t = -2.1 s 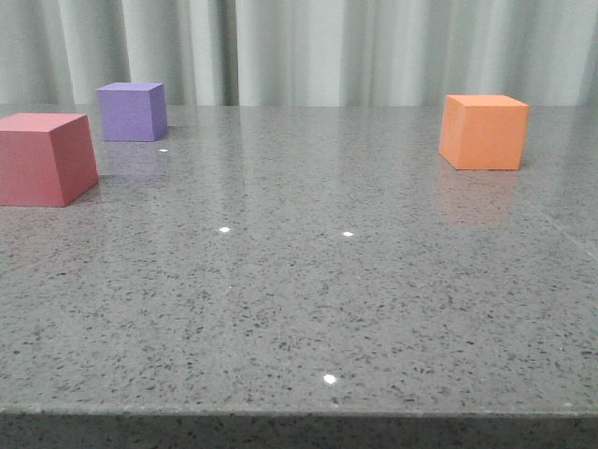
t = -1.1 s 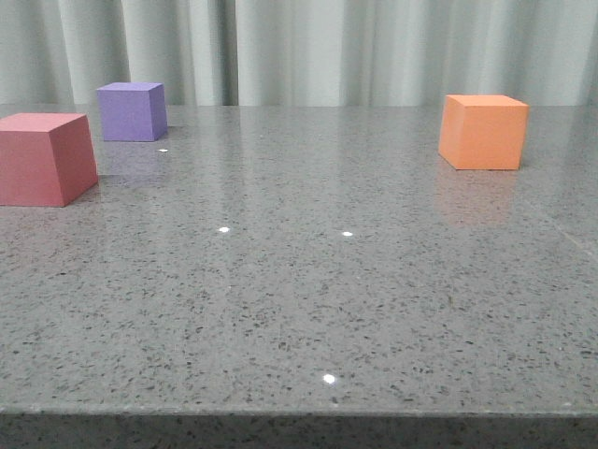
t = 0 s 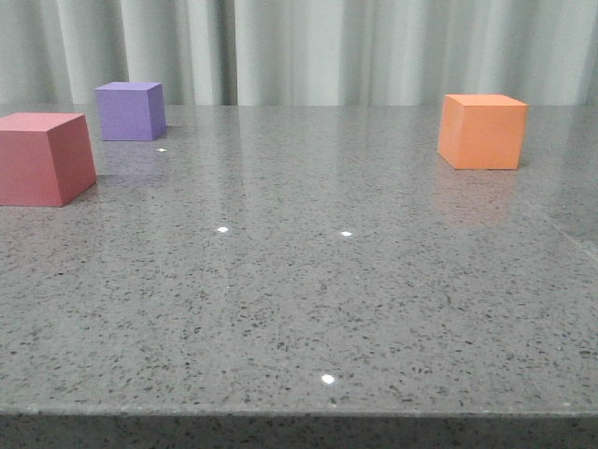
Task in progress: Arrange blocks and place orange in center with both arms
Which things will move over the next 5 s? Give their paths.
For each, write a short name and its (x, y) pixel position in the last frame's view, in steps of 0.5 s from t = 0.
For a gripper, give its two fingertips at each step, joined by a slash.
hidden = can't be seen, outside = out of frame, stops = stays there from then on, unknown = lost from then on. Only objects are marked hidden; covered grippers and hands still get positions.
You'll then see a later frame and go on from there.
orange block: (483, 131) (483, 131) (483, 131) (481, 125) (379, 47) (298, 92) (266, 122) (263, 128) stops
right gripper: outside outside (448, 114)/(534, 115) (451, 123)/(523, 116) (344, 43)/(415, 42) (264, 88)/(331, 94) (233, 119)/(298, 125) (227, 105)/(305, 112) (223, 78)/(313, 85) outside outside

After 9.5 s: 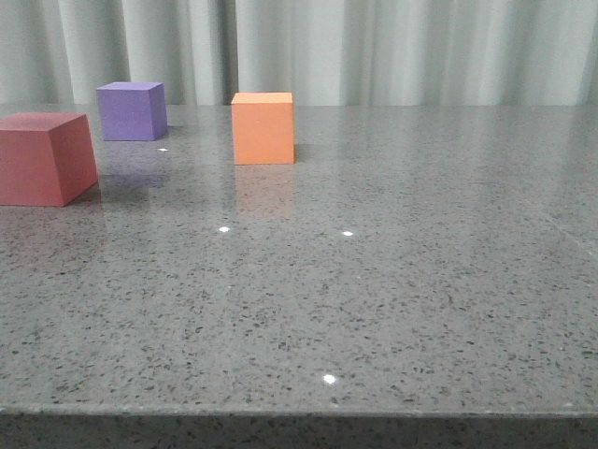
orange block: (263, 128) (263, 128) (263, 128) (263, 128) (254, 107) (189, 18) (105, 27) (86, 58) (98, 119) (100, 127) (100, 127)
left gripper: outside (181, 36)/(281, 31) (219, 74)/(311, 75) (228, 123)/(312, 128) (224, 107)/(289, 112) (156, 13)/(225, 20) (69, 22)/(141, 31) (47, 53)/(122, 63) (59, 112)/(130, 124) (58, 111)/(134, 122) (52, 81)/(138, 82)

